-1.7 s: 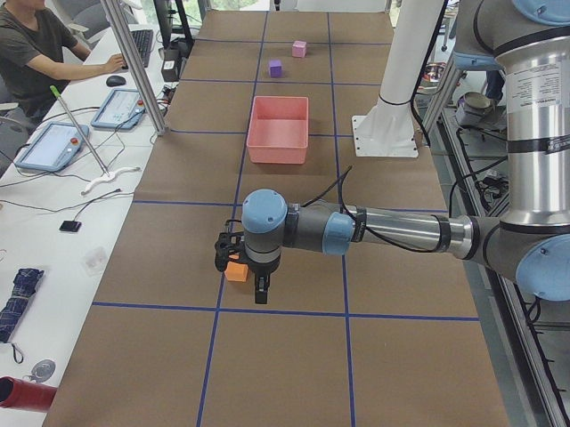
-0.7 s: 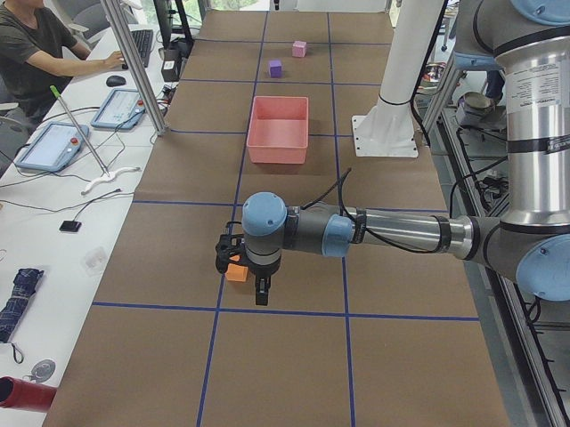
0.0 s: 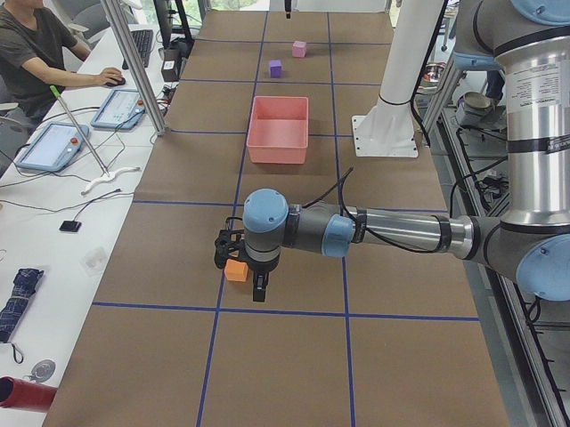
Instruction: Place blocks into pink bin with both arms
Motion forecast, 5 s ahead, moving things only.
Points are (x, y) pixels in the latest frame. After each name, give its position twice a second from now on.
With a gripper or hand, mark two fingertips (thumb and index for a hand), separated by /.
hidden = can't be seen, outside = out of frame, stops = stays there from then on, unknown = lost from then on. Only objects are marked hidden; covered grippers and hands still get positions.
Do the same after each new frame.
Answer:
pink block: (299, 49) (299, 49) (299, 49) (299, 49) (299, 49) (299, 49) (293, 50) (278, 54) (263, 57) (265, 83) (268, 103)
hand on the left: (117, 75)/(124, 78) (117, 75)/(125, 79) (118, 76)/(126, 80) (118, 76)/(126, 80) (118, 76)/(126, 80) (110, 72)/(117, 74) (92, 75)/(99, 76) (65, 87)/(71, 90) (38, 98)/(43, 104) (49, 96)/(51, 102) (57, 90)/(60, 94)
robot's left gripper: (260, 296)/(263, 265) (259, 296)/(262, 264) (259, 296)/(263, 265) (259, 298)/(263, 266) (261, 299)/(265, 267) (261, 299)/(265, 267) (260, 293)/(263, 262) (260, 256)/(260, 228) (273, 224)/(269, 201) (285, 224)/(280, 203) (289, 228)/(283, 207)
robot's right gripper: (287, 18)/(288, 11) (294, 31)/(296, 23) (296, 39)/(299, 32) (295, 45)/(299, 39) (296, 46)/(300, 40) (296, 48)/(300, 42) (295, 49)/(297, 45) (277, 46)/(280, 43) (259, 54)/(264, 52) (260, 84)/(266, 81) (265, 102)/(271, 98)

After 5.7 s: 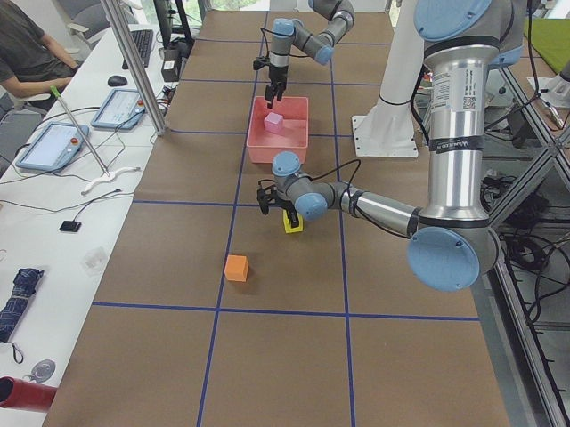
yellow block: (293, 222) (293, 200) (290, 159) (287, 119) (287, 121) (288, 126) (287, 131) (280, 141) stops
robot's left gripper: (294, 228)/(289, 211) (292, 204)/(289, 190) (280, 143)/(275, 131) (288, 120)/(283, 111) (288, 128)/(284, 120) (289, 133)/(285, 125) (290, 133)/(286, 124) (292, 133)/(285, 120) (292, 133)/(285, 120) (289, 124)/(282, 110) (277, 121)/(271, 104)
robot's right gripper: (270, 109)/(277, 103) (259, 75)/(269, 71) (261, 55)/(267, 49) (268, 53)/(270, 44) (269, 62)/(270, 53) (273, 72)/(272, 62) (271, 66)/(270, 55) (275, 70)/(273, 59) (277, 72)/(275, 60) (278, 74)/(276, 65) (268, 72)/(268, 65)

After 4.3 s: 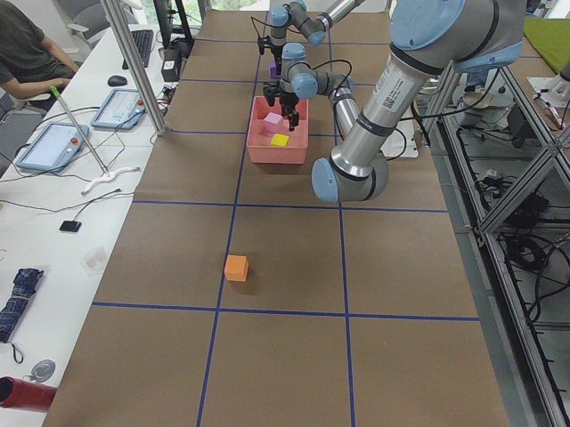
purple block: (275, 68) (268, 71) (262, 73) (269, 91) (280, 113) (290, 129) (295, 131) stops
orange block: (236, 269) (236, 269) (236, 269) (236, 269) (236, 269) (236, 269) (236, 269) (237, 266) (239, 230) (242, 194) (256, 149)
robot's left gripper: (291, 131)/(284, 118) (281, 115)/(275, 99) (269, 145)/(266, 127) (248, 193)/(252, 172) (221, 232)/(228, 213) (217, 261)/(225, 241) (225, 276)/(232, 255) (231, 277)/(237, 255) (232, 282)/(237, 260) (231, 237)/(231, 223) (257, 145)/(253, 133)
robot's right gripper: (278, 74)/(276, 63) (275, 71)/(274, 64) (261, 75)/(263, 69) (269, 97)/(273, 91) (283, 123)/(286, 116) (289, 128)/(293, 118) (270, 93)/(276, 86) (254, 69)/(261, 63) (245, 51)/(253, 47) (251, 35)/(256, 31) (263, 35)/(265, 28)

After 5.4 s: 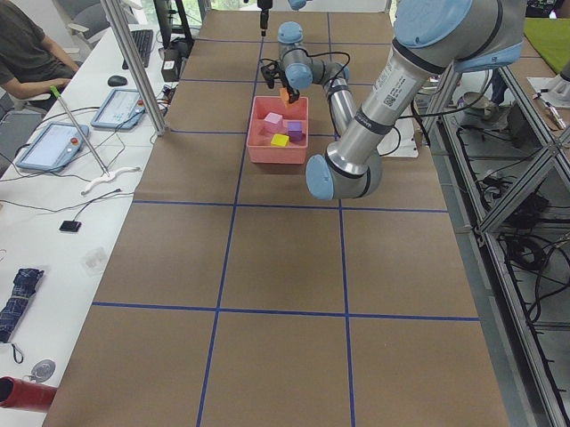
orange block: (289, 96) (291, 106) (294, 116) hidden hidden (296, 121) stops
robot's left gripper: (290, 104)/(285, 94) (303, 105)/(298, 96) (298, 106)/(292, 91) (294, 122)/(290, 105) (281, 171)/(282, 152) (253, 234)/(263, 211) (243, 300)/(254, 270) (248, 312)/(257, 279) (249, 317)/(257, 283) (254, 320)/(260, 285) (268, 327)/(272, 291)
robot's right gripper: (263, 36)/(265, 29) (262, 37)/(263, 30) (262, 36)/(264, 30) (262, 35)/(263, 27) (264, 27)/(265, 19) (264, 18)/(265, 12) (270, 14)/(271, 8) (275, 13)/(276, 7) (277, 14)/(278, 8) stops

